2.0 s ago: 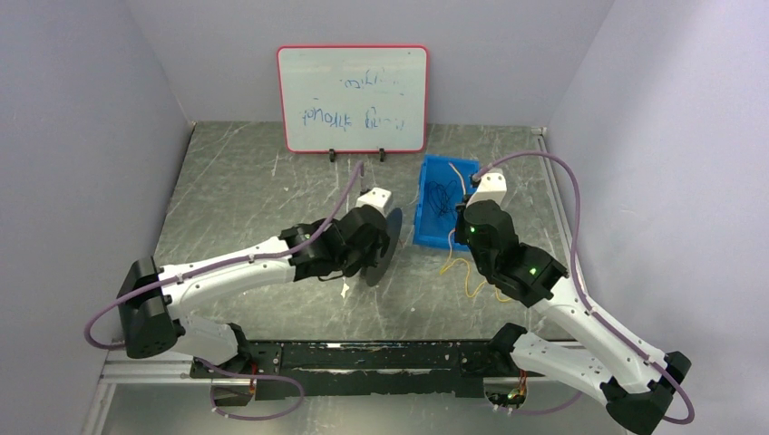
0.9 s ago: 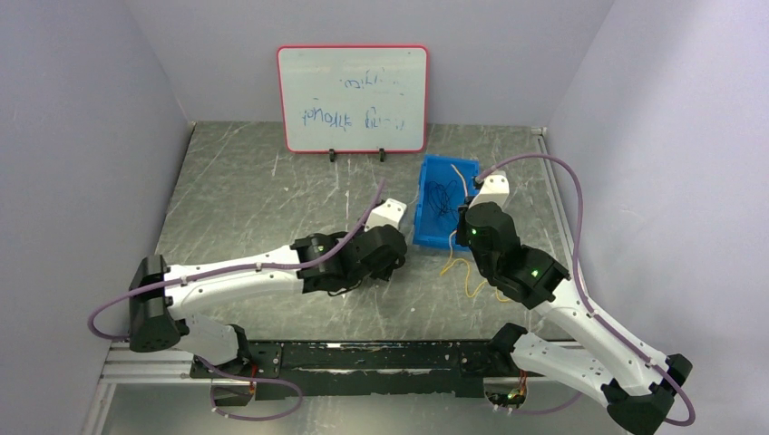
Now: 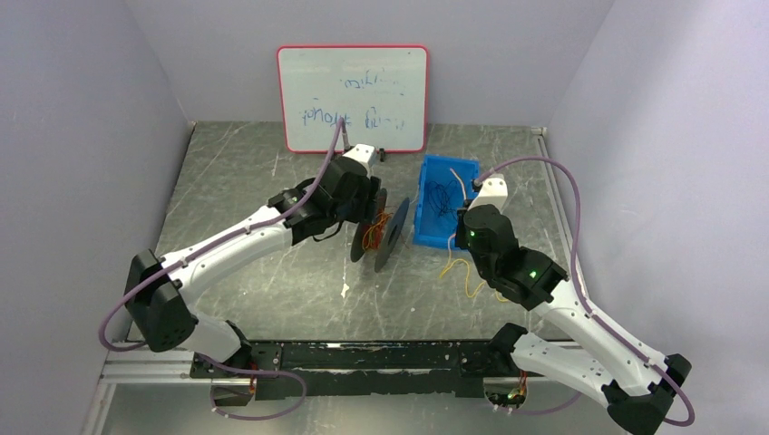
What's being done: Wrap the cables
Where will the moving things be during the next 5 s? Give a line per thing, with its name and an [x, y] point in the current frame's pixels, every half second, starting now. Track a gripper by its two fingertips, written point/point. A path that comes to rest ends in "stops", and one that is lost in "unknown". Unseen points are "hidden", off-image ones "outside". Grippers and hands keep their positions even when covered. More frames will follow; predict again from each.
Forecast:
black spool with orange wire: [380, 230] [380, 223] [380, 220] [375, 229] [367, 246] [360, 261] stops
yellow cable: [463, 257] [463, 257] [463, 257] [461, 258] [457, 260] [453, 262] [447, 265] [440, 265] stops
robot's left gripper: [354, 202]/[376, 208] [366, 207]/[367, 208] [365, 207]/[365, 207] [359, 211]/[360, 211] [353, 227]/[353, 227] [349, 246]/[349, 246] [345, 250]/[346, 251] [347, 251]/[348, 252] [343, 251]/[348, 256] [340, 250]/[351, 259] [339, 249]/[353, 260]
robot's right gripper: [461, 217]/[461, 217] [461, 217]/[461, 217] [461, 217]/[461, 217] [458, 216]/[458, 216] [440, 215]/[440, 215] [426, 225]/[426, 225] [417, 241]/[417, 241] [402, 229]/[402, 229] [391, 226]/[391, 226] [385, 233]/[385, 233] [387, 234]/[387, 234]

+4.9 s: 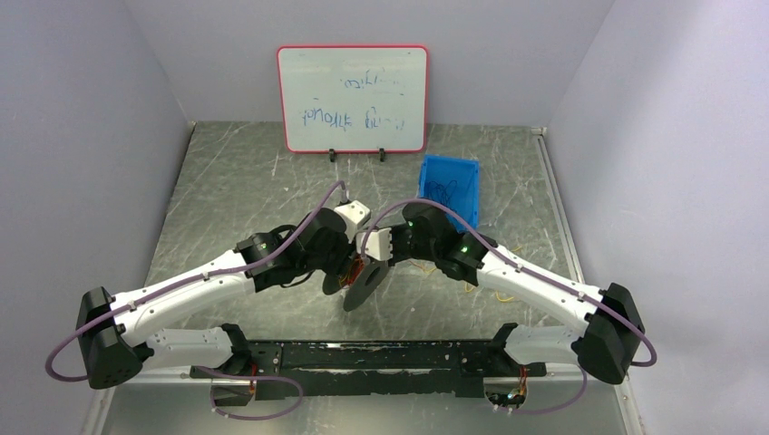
black spool with orange wire: [359, 267] [359, 267] [356, 271] [350, 278] [348, 282] [348, 282] [345, 277] [344, 268] [340, 249] [330, 229] [317, 212]
yellow cable: [435, 267] [434, 268] [432, 269] [428, 270] [427, 270] [427, 270] [424, 271] [419, 267] [413, 254] [405, 235] [394, 220]
robot's left gripper: [339, 249]/[352, 260] [339, 248]/[354, 260] [334, 250]/[350, 262] [338, 252]/[353, 264] [344, 256]/[348, 259] [346, 256]/[347, 257] [343, 254]/[344, 254] [336, 247]/[337, 248] [330, 235]/[331, 235] [316, 204]/[317, 204] [304, 191]/[305, 192]
robot's right gripper: [385, 233]/[385, 233] [390, 234]/[390, 234] [385, 236]/[385, 236] [379, 238]/[379, 238] [375, 242]/[375, 242] [373, 243]/[373, 243] [378, 243]/[378, 237] [393, 235]/[399, 226] [407, 245]/[426, 235] [410, 252]/[435, 243] [418, 254]/[441, 250]

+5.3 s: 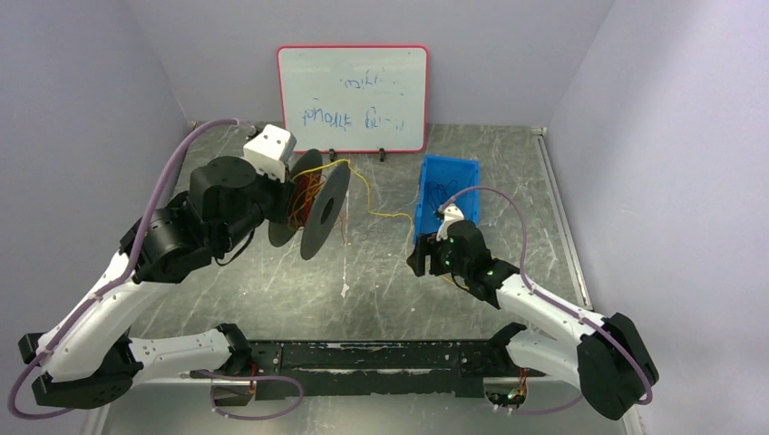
black spool with orange wire: [309, 204] [299, 197] [290, 189] [288, 188] [288, 186] [287, 185] [289, 187] stops
yellow cable: [386, 215] [376, 217] [367, 220] [366, 220] [363, 225] [355, 240] [357, 237] [359, 233] [364, 222] stops
robot's left gripper: [292, 183]/[293, 184] [275, 172]/[276, 173] [270, 169]/[271, 169] [269, 168]/[271, 168] [269, 166]/[271, 166] [267, 165]/[268, 165] [270, 166]/[271, 167] [271, 164]/[273, 164] [277, 165]/[278, 165] stops
robot's right gripper: [408, 260]/[430, 254] [397, 268]/[416, 260] [395, 278]/[412, 270] [399, 283]/[415, 277] [396, 295]/[412, 289] [393, 314]/[408, 306] [393, 317]/[408, 307] [396, 320]/[408, 315] [394, 311]/[405, 306] [394, 309]/[405, 304] [390, 311]/[396, 307]

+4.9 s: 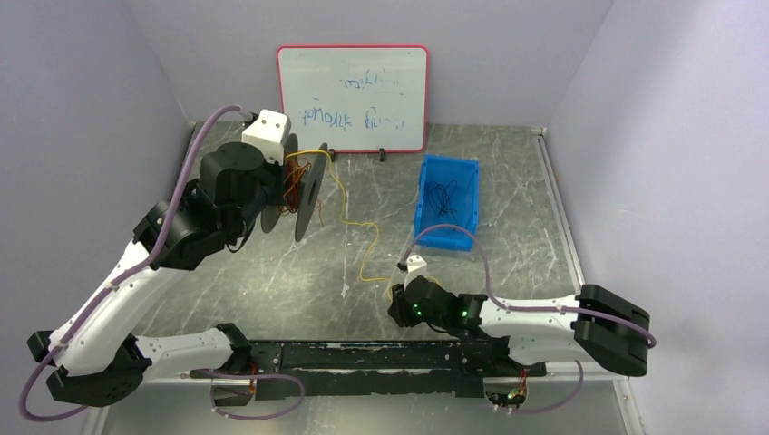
black spool with orange wire: [294, 187] [296, 189] [302, 191] [311, 203] [318, 223] [324, 231] [327, 215] [313, 213] [292, 200] [308, 168] [320, 145]
yellow cable: [364, 225] [363, 225] [362, 228] [377, 221] [396, 207] [403, 209] [406, 205] [401, 210] [384, 230] [377, 223] [371, 220]
robot's left gripper: [278, 167]/[279, 167] [277, 170]/[279, 170] [285, 168]/[286, 169] [300, 183]/[301, 184] [309, 205]/[310, 205] [310, 201]/[311, 202] [308, 185]/[309, 185] [289, 182]/[290, 182] [261, 166]/[262, 167] [285, 133]/[286, 133] [295, 113]/[296, 114]
robot's right gripper: [389, 311]/[396, 307] [390, 310]/[390, 310] [384, 319]/[384, 319] [393, 272]/[393, 272] [450, 215]/[450, 215] [461, 235]/[461, 235] [457, 249]/[457, 249] [449, 265]/[449, 265] [440, 278]/[440, 278] [420, 292]/[420, 292] [393, 309]/[393, 309]

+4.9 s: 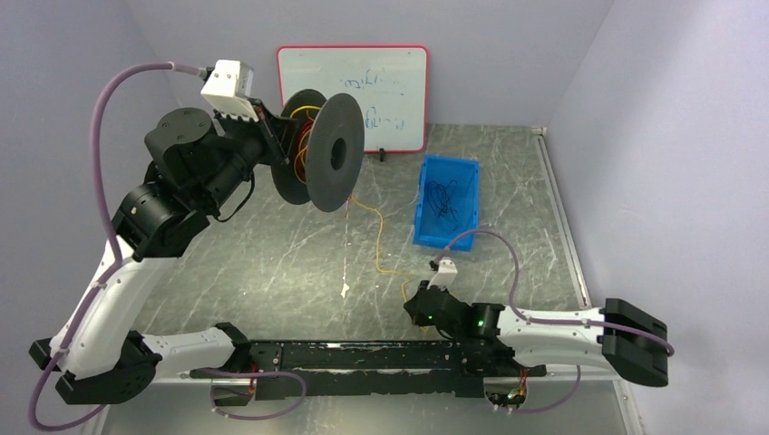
black spool with orange wire: [318, 149] [324, 133] [334, 131] [335, 139] [337, 172] [338, 199] [341, 215] [338, 235] [333, 263] [322, 261] [303, 243]
yellow cable: [374, 220] [363, 221] [345, 229] [339, 243] [346, 242] [367, 227] [394, 197] [395, 181] [385, 168] [406, 175] [397, 192]
robot's left gripper: [294, 121]/[295, 121] [298, 106]/[299, 106] [313, 109]/[314, 109] [317, 114]/[318, 114] [321, 142]/[322, 142] [320, 166]/[321, 166] [323, 184]/[324, 184] [329, 208]/[330, 209] [330, 235]/[331, 235] [318, 236]/[319, 236] [295, 217]/[296, 218]
robot's right gripper: [407, 304]/[407, 304] [377, 316]/[377, 316] [344, 326]/[344, 326] [331, 327]/[331, 327] [330, 292]/[330, 292] [363, 241]/[363, 241] [409, 187]/[409, 187] [440, 163]/[440, 163] [397, 128]/[397, 128] [452, 122]/[452, 122] [457, 163]/[457, 163]

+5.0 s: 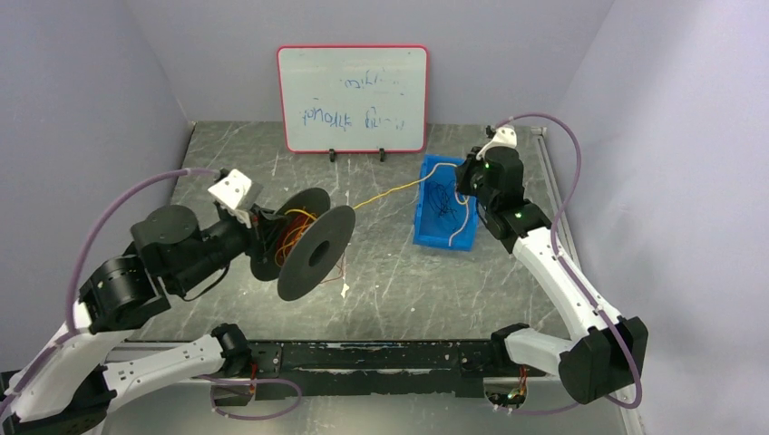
black spool with orange wire: [303, 243] [297, 231] [304, 213] [328, 185] [348, 161] [357, 156] [356, 176] [349, 200] [345, 215] [348, 234] [344, 246]
yellow cable: [396, 192] [391, 201] [383, 210] [364, 217] [346, 223] [338, 227] [335, 242] [351, 245] [363, 238] [373, 214] [374, 205]
robot's left gripper: [289, 215]/[290, 216] [277, 204]/[278, 205] [277, 178]/[278, 178] [293, 154]/[294, 154] [322, 135]/[323, 135] [335, 135]/[336, 135] [338, 162]/[340, 162] [332, 180]/[333, 180] [330, 189]/[332, 189] [340, 209]/[341, 210] [332, 224]/[333, 224]
robot's right gripper: [458, 168]/[458, 168] [460, 192]/[460, 192] [427, 232]/[427, 232] [384, 274]/[384, 274] [344, 285]/[344, 285] [326, 286]/[326, 286] [316, 284]/[316, 284] [342, 266]/[342, 266] [372, 242]/[372, 242] [394, 191]/[394, 191] [400, 174]/[400, 174]

